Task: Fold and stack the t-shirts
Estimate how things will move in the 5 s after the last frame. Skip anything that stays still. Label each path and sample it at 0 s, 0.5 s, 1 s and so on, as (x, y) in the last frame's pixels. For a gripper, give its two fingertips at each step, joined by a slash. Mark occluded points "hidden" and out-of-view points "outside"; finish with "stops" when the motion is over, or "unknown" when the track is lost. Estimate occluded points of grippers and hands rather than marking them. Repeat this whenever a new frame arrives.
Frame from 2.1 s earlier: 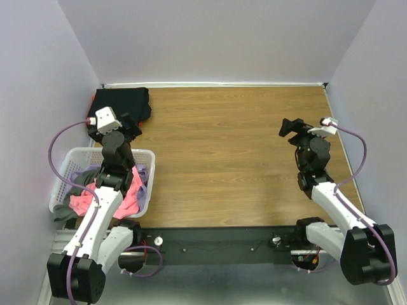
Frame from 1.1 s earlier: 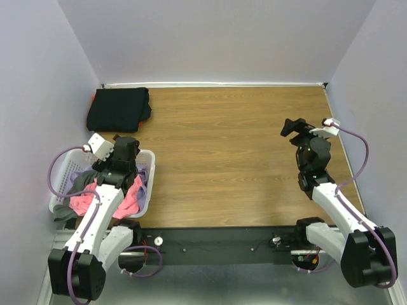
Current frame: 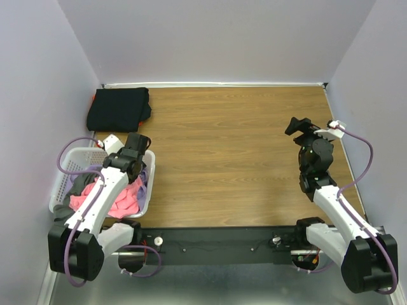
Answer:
pink t-shirt: (112, 196) (112, 196) (112, 196) (115, 192) (126, 176) (146, 152) (181, 140) (214, 145) (207, 154) stops
robot's left gripper: (126, 176)/(135, 168) (120, 178)/(131, 168) (128, 175)/(128, 174) (132, 163)/(132, 163) (131, 134)/(131, 134) (143, 90)/(143, 90) (214, 69)/(214, 69) (263, 104)/(264, 105) (255, 100)/(263, 108) (212, 131)/(222, 136) (195, 124)/(207, 128)
robot's right gripper: (295, 117)/(313, 127) (295, 117)/(313, 126) (295, 118)/(314, 127) (295, 118)/(314, 127) (288, 119)/(307, 127) (284, 114)/(303, 121) (286, 109)/(306, 117) (292, 110)/(313, 118) (280, 116)/(299, 122) (254, 126)/(270, 130) (243, 135)/(251, 136)

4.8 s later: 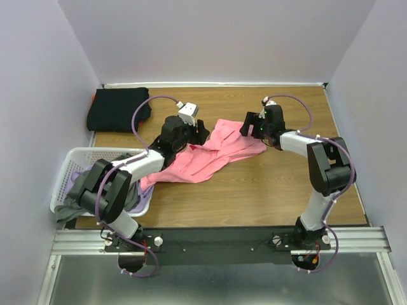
pink t-shirt: (207, 154) (208, 153) (237, 142) (237, 142) (237, 142) (237, 142) (237, 139) (237, 136) stops
robot's left gripper: (199, 128)/(209, 132) (192, 122)/(204, 125) (191, 123)/(203, 126) (184, 139)/(196, 141) (182, 148)/(193, 149) (190, 150)/(190, 150) (192, 107)/(196, 107) (187, 122)/(196, 123) (191, 127)/(199, 128) (191, 130)/(191, 130) (189, 118)/(189, 118)
robot's right gripper: (241, 130)/(256, 132) (250, 133)/(250, 133) (283, 121)/(285, 122) (266, 121)/(280, 126) (256, 125)/(270, 129) (254, 129)/(269, 132) (254, 126)/(268, 129) (254, 125)/(269, 128) (255, 126)/(269, 129) (255, 127)/(269, 130) (263, 123)/(279, 127)

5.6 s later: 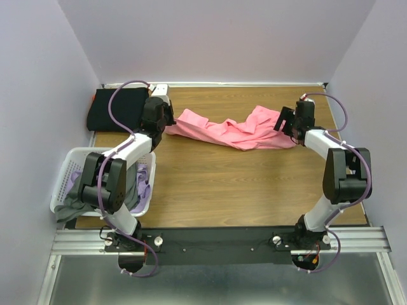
pink t-shirt: (238, 130) (237, 130) (235, 131) (233, 132) (231, 133) (231, 133) (231, 133) (231, 133) (231, 133) (227, 131) (232, 123)
robot's left gripper: (172, 112)/(172, 112) (170, 111)/(170, 111) (167, 105)/(167, 105) (158, 94)/(158, 94) (168, 103)/(168, 103) (169, 101)/(169, 101) (170, 101)/(170, 101) (170, 101)/(170, 101) (170, 100)/(170, 100) (169, 99)/(169, 99) (160, 86)/(160, 86)
robot's right gripper: (276, 126)/(292, 132) (280, 133)/(288, 136) (287, 128)/(287, 128) (302, 101)/(302, 101) (280, 103)/(296, 109) (278, 139)/(288, 143) (275, 145)/(283, 149) (276, 145)/(280, 147) (277, 146)/(278, 147) (279, 140)/(279, 140) (303, 88)/(303, 88)

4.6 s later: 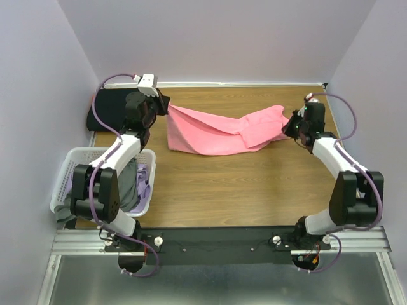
pink t-shirt: (226, 131) (238, 121) (255, 121) (251, 126) (243, 107) (266, 110) (255, 137) (249, 154) (248, 165) stops
robot's left gripper: (168, 97)/(168, 97) (154, 82)/(154, 82) (134, 76)/(134, 76) (162, 72)/(162, 72) (153, 67)/(153, 67) (132, 79)/(132, 79) (156, 65)/(156, 65) (174, 66)/(192, 68) (188, 94)/(206, 97) (183, 119)/(200, 121) (176, 135)/(194, 136)
robot's right gripper: (282, 129)/(282, 129) (312, 80)/(312, 80) (384, 46)/(384, 46) (328, 37)/(328, 37) (348, 32)/(348, 32) outside (370, 21)/(370, 21) (286, 68)/(305, 73) (280, 95)/(298, 101) (274, 118)/(291, 124) (270, 127)/(286, 133)

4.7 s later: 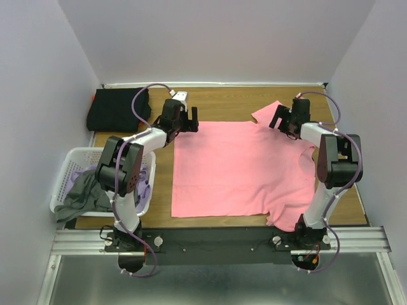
pink t-shirt: (248, 168) (248, 168) (248, 167) (248, 161) (248, 156) (248, 156) (248, 155) (247, 151) (245, 141) (244, 138) (244, 137)
robot's left gripper: (180, 122)/(197, 124) (176, 137)/(195, 137) (182, 138)/(199, 139) (183, 132)/(200, 132) (183, 127)/(199, 127) (182, 131)/(200, 132) (181, 143)/(199, 144) (180, 136)/(198, 137) (178, 127)/(195, 127) (177, 123)/(194, 123) (171, 126)/(191, 125)
robot's right gripper: (271, 125)/(287, 131) (270, 127)/(286, 134) (270, 124)/(286, 131) (269, 117)/(284, 124) (265, 110)/(280, 117) (268, 110)/(283, 117) (267, 125)/(283, 132) (264, 120)/(280, 127) (262, 111)/(276, 118) (260, 108)/(274, 115) (264, 105)/(279, 111)

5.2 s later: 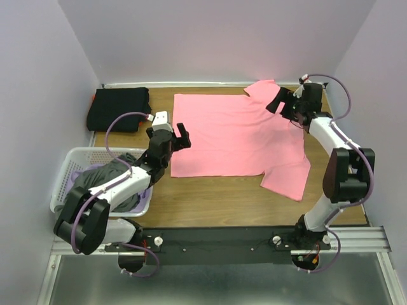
robot's left gripper: (168, 135)/(187, 133) (171, 163)/(191, 161) (169, 172)/(182, 170) (169, 175)/(178, 173) (175, 173)/(175, 173) (182, 161)/(182, 161) (186, 151)/(186, 151) (192, 150)/(192, 150) (193, 150)/(193, 150) (185, 145)/(185, 145) (178, 143)/(178, 143)
robot's right gripper: (267, 108)/(283, 114) (271, 118)/(288, 124) (272, 118)/(288, 124) (272, 118)/(289, 125) (272, 119)/(289, 125) (273, 130)/(290, 136) (284, 148)/(301, 158) (279, 170)/(295, 183) (283, 172)/(298, 186) (283, 169)/(297, 183) (273, 160)/(288, 172)

